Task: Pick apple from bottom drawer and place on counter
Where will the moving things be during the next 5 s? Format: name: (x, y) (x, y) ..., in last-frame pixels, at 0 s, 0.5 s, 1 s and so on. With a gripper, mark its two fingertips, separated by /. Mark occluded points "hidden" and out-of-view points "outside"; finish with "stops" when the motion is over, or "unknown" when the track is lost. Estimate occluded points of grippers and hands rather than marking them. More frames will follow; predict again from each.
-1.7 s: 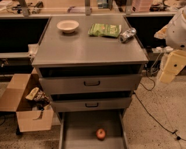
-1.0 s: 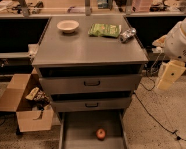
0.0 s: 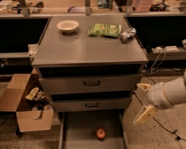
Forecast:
robot gripper: (137, 85)/(134, 124) (136, 86)/(133, 125) (131, 94)/(127, 131) (125, 102)/(120, 137) (121, 106)/(117, 140) (119, 110)/(114, 141) (117, 111)/(113, 142) (115, 113)/(112, 142) (112, 116)/(110, 143) (110, 117)/(109, 143) (109, 119)/(106, 143)

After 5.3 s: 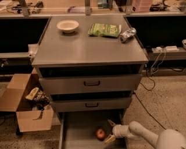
red apple: (101, 134) (101, 134) (101, 134) (101, 134) (101, 133) (101, 131) (104, 128) (107, 124) (107, 123) (109, 118) (110, 113)
robot gripper: (108, 120)/(104, 143) (106, 120)/(103, 143) (104, 121)/(101, 144) (102, 122)/(99, 143) (100, 124)/(97, 140) (100, 125)/(97, 137) (102, 121)/(100, 134) (104, 117)/(104, 130) (104, 116)/(103, 129) (105, 110)/(105, 124) (107, 105)/(106, 120)

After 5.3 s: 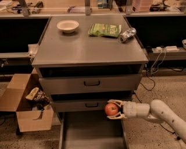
red apple: (111, 110) (118, 98) (124, 89) (130, 82) (131, 77) (132, 67) (130, 59) (128, 54) (126, 46) (121, 44) (115, 43)
robot gripper: (108, 101)/(107, 117) (115, 89)/(113, 105) (121, 80)/(119, 96) (127, 72)/(124, 89) (128, 68)/(125, 85) (129, 58)/(125, 74) (127, 50)/(122, 64) (125, 45)/(120, 59) (124, 37)/(118, 51) (119, 36)/(112, 48) (113, 35)/(106, 45)

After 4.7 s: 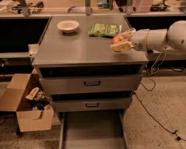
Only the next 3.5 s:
red apple: (119, 44) (114, 43) (111, 42) (110, 43) (109, 43) stops
robot gripper: (118, 35)/(110, 47) (112, 34)/(105, 45) (110, 34)/(103, 44) (109, 35)/(102, 44) (108, 36)/(101, 45) (108, 36)/(100, 46) (109, 36)/(100, 47) (117, 28)/(100, 47)

